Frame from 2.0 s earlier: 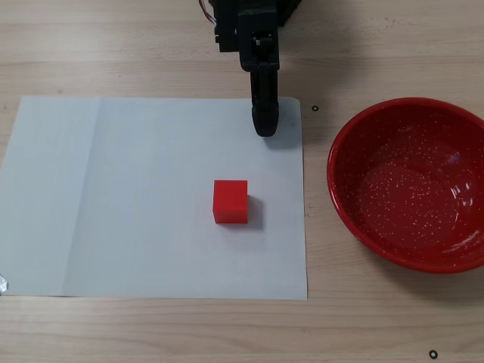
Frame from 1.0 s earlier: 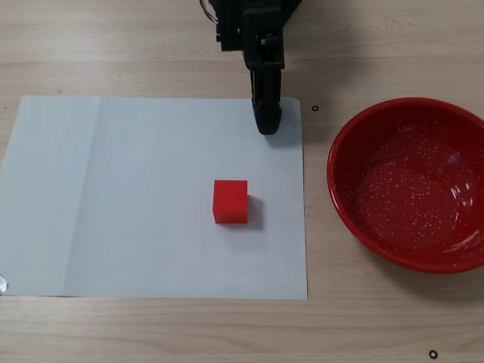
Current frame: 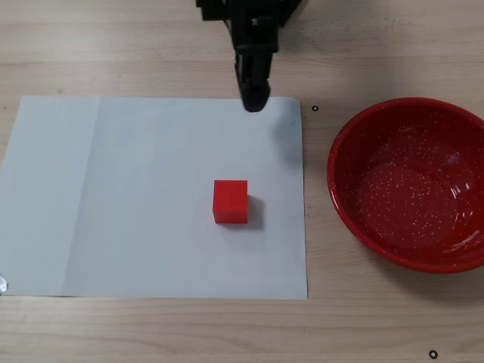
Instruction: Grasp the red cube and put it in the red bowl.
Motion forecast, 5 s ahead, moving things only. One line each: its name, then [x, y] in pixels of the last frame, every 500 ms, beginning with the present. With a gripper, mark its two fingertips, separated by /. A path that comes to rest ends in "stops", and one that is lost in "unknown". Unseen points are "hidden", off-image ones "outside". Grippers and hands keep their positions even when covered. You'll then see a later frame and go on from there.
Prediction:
red cube: [231, 201] [231, 201] [231, 201] [231, 201] [231, 201] [231, 201] [231, 201] [231, 201] [231, 201] hidden [221, 212]
black robot gripper: [254, 110]/[254, 107] [238, 122]/[238, 119] [228, 145]/[229, 134] [226, 186]/[227, 151] [225, 218]/[226, 165] [229, 237]/[228, 175] [236, 253]/[231, 181] [236, 257]/[231, 184] [236, 261]/[231, 186] [236, 254]/[231, 188] [225, 247]/[222, 194]

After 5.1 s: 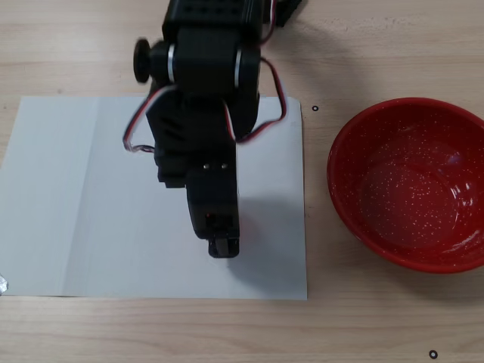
red cube: [221, 212] [222, 202] [273, 163] [360, 133] [416, 134] [426, 162] [418, 197] [416, 204] stops
black robot gripper: [223, 246]/[221, 195] [225, 232]/[222, 185] [284, 197]/[268, 148] [379, 164]/[342, 117] [439, 160]/[391, 120] [440, 161]/[404, 132] [416, 154]/[400, 141] [389, 106]/[382, 99] [318, 79]/[315, 75] [277, 86]/[275, 82] [276, 105]/[275, 101]

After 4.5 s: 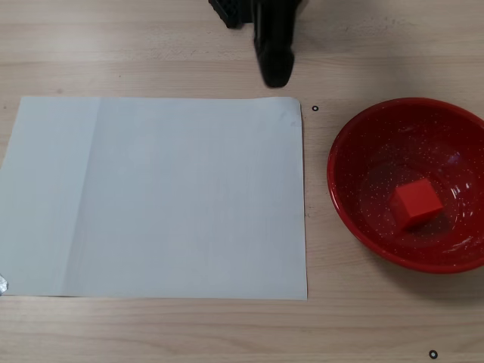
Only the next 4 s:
black robot gripper: [277, 86]/[275, 82] [276, 105]/[275, 101] [276, 124]/[275, 119] [275, 143]/[275, 138] [275, 136]/[274, 132] [272, 135]/[271, 131] stops

